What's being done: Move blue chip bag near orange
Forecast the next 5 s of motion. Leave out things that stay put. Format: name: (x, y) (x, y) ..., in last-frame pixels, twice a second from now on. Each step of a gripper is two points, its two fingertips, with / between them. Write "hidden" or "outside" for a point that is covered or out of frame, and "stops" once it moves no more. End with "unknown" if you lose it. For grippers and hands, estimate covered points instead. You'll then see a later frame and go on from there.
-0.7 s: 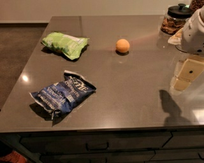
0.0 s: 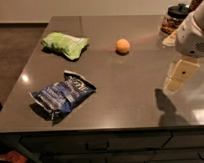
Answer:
blue chip bag: (63, 94) (63, 94) (63, 94) (63, 94) (63, 94) (63, 94) (63, 95) (68, 91) (83, 82) (102, 71) (113, 65)
robot gripper: (167, 93)/(164, 43) (146, 96)/(142, 50) (125, 99)/(122, 55) (105, 103)/(103, 60) (85, 106)/(84, 65) (74, 108)/(76, 68) (69, 106)/(71, 79) (75, 98)/(76, 85) (89, 86)/(89, 78) (106, 73)/(107, 67) (117, 66)/(117, 60)

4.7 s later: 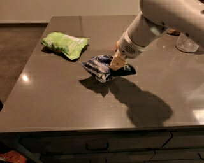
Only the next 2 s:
blue chip bag: (108, 68) (116, 63) (125, 57) (133, 53) (140, 53)
robot gripper: (112, 70)/(112, 64) (120, 64)/(120, 59) (128, 58)/(128, 53) (136, 54)/(135, 49) (142, 52)/(142, 47)

